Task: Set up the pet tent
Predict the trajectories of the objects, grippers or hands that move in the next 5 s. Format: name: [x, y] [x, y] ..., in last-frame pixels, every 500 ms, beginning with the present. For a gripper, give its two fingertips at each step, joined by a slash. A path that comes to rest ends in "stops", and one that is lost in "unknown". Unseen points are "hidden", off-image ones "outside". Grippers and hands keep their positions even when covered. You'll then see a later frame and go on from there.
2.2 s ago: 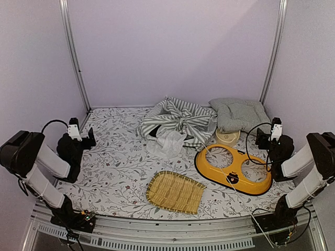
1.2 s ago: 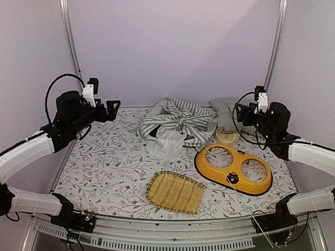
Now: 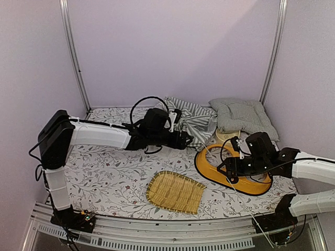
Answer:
green striped pet tent: [177, 126] [177, 126] [178, 126] [179, 123] [180, 123] [181, 124] [183, 124] [183, 124] [182, 125] [182, 123] [182, 118]
robot's left gripper: [178, 137]/[192, 140] [190, 141]/[200, 143] [195, 141]/[195, 141] [169, 128]/[169, 128] [161, 138]/[161, 138] [161, 142]/[161, 142] [152, 147]/[161, 147] [167, 167]/[176, 169] [192, 184]/[199, 185] [203, 179]/[203, 179] [207, 160]/[207, 160]
robot's right gripper: [215, 169]/[230, 169] [216, 176]/[229, 176] [212, 174]/[220, 173] [188, 165]/[188, 165] [176, 170]/[182, 169] [188, 188]/[200, 184] [190, 203]/[207, 199] [201, 209]/[219, 207] [206, 208]/[224, 207] [202, 206]/[220, 204] [194, 213]/[207, 210]

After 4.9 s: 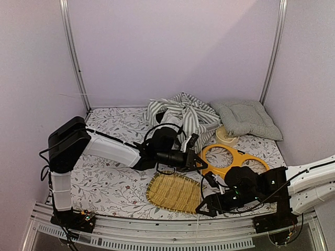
green striped pet tent: [182, 120] [180, 111] [179, 107] [178, 108] [178, 108] [179, 107] [179, 106] [180, 106] [179, 106] [176, 107] [174, 109]
robot's left gripper: [206, 165]/[206, 165] [208, 140]/[208, 140] [202, 130]/[202, 130] [199, 131]/[199, 131] [198, 129]/[198, 129] [190, 128]/[191, 125] [167, 127]/[173, 125] [172, 119]/[179, 120] [178, 115]/[182, 116] [172, 122]/[172, 122] [162, 138]/[162, 138]
robot's right gripper: [194, 212]/[209, 209] [198, 214]/[206, 211] [205, 217]/[213, 215] [212, 214]/[220, 212] [216, 218]/[219, 217] [213, 212]/[213, 212] [205, 203]/[205, 203] [202, 200]/[202, 200] [201, 198]/[201, 198] [192, 198]/[192, 198] [178, 193]/[178, 193]

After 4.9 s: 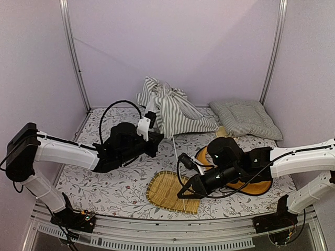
green striped pet tent: [174, 110] [175, 107] [177, 104] [180, 101] [186, 101] [195, 109] [207, 120] [212, 128] [202, 128] [196, 129] [195, 130]
robot's left gripper: [163, 136]/[163, 136] [161, 141]/[161, 141] [165, 141]/[165, 141] [173, 139]/[173, 139] [173, 143]/[173, 143] [178, 152]/[178, 152] [179, 159]/[179, 159] [177, 163]/[177, 163] stops
robot's right gripper: [179, 195]/[179, 195] [167, 181]/[167, 181] [168, 166]/[168, 166] [170, 150]/[170, 150] [173, 139]/[173, 139] [173, 126]/[173, 126] [175, 120]/[175, 120] [180, 125]/[180, 125] [182, 128]/[182, 128] [182, 128]/[182, 128] [178, 128]/[178, 128]

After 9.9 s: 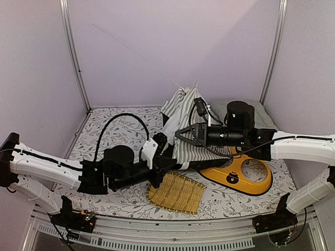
green striped pet tent: [194, 131] [193, 130] [192, 129] [185, 115] [183, 115] [176, 122] [171, 128] stops
robot's left gripper: [176, 162]/[176, 162] [176, 160]/[176, 160] [176, 156]/[176, 156] [171, 156]/[175, 159] [145, 122]/[154, 125] [145, 105]/[157, 107] [140, 105]/[153, 106] [135, 93]/[148, 94] [142, 91]/[154, 93] [150, 83]/[161, 86] [151, 82]/[161, 86]
robot's right gripper: [177, 134]/[177, 134] [177, 135]/[177, 135] [175, 135]/[175, 135] [177, 134]/[177, 134] [167, 147]/[167, 147] [162, 171]/[167, 167] [162, 167]/[178, 158] [189, 132]/[206, 132] [198, 120]/[211, 125] [184, 107]/[198, 111] [179, 101]/[194, 100]

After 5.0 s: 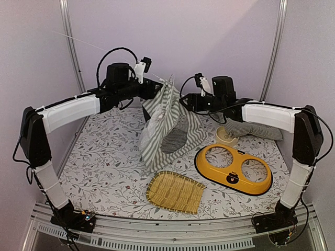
green striped pet tent: [171, 128] [171, 128] [161, 126] [158, 117] [165, 98] [177, 103] [184, 97] [191, 92] [189, 94] [184, 98] [183, 104]
robot's left gripper: [151, 82]/[161, 86] [158, 84]/[161, 86] [157, 83]/[158, 83] [140, 76]/[140, 76] [116, 66]/[116, 66] [120, 90]/[120, 90] [122, 104]/[123, 104] [113, 103]/[117, 101] [109, 66]/[119, 68] [116, 62]/[126, 67] [121, 72]/[128, 78]
robot's right gripper: [178, 101]/[193, 100] [176, 102]/[188, 100] [182, 102]/[182, 102] [184, 99]/[184, 99] [207, 75]/[207, 75] [223, 74]/[223, 74] [225, 74]/[225, 74] [229, 65]/[229, 65] [225, 67]/[225, 67] [228, 61]/[228, 61] [228, 64]/[228, 64]

